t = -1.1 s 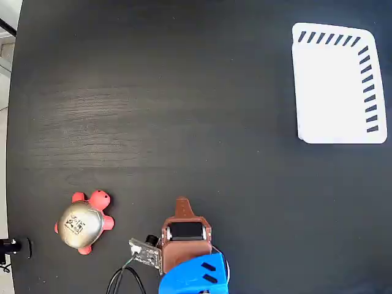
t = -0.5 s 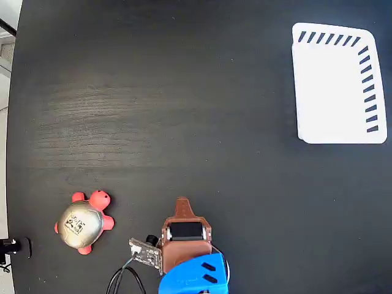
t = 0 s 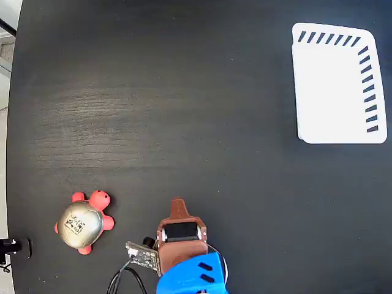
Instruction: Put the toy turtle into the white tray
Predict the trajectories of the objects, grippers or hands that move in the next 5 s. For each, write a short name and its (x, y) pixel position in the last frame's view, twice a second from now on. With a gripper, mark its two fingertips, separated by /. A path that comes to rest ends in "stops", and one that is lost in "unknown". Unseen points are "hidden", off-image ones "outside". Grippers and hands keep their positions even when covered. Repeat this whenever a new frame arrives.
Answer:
red toy turtle with gold shell: (83, 222) (83, 222) (83, 222) (83, 222) (83, 222) (84, 222) (85, 223) (87, 219) (102, 161) (190, 112) (252, 92)
brown gripper on blue arm: (177, 199)/(177, 198) (144, 198)/(149, 197) (97, 206)/(113, 213) (70, 212)/(110, 240) (61, 212)/(104, 242) (55, 213)/(100, 243) (63, 213)/(99, 241) (71, 209)/(99, 234) (95, 143)/(112, 169) (195, 90)/(196, 121) (261, 72)/(254, 102)

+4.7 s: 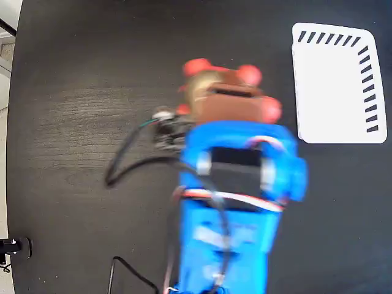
red toy turtle with gold shell: (223, 96) (266, 90) (309, 84) (337, 81) (335, 84) stops
brown gripper on blue arm: (232, 72)/(228, 105) (275, 71)/(266, 101) (319, 70)/(305, 97) (348, 70)/(330, 94) (349, 71)/(327, 94) (307, 64)/(293, 83) (213, 89)/(212, 100) (165, 142)/(167, 147) (175, 179)/(176, 183) (184, 195)/(184, 198) (184, 197)/(184, 201)

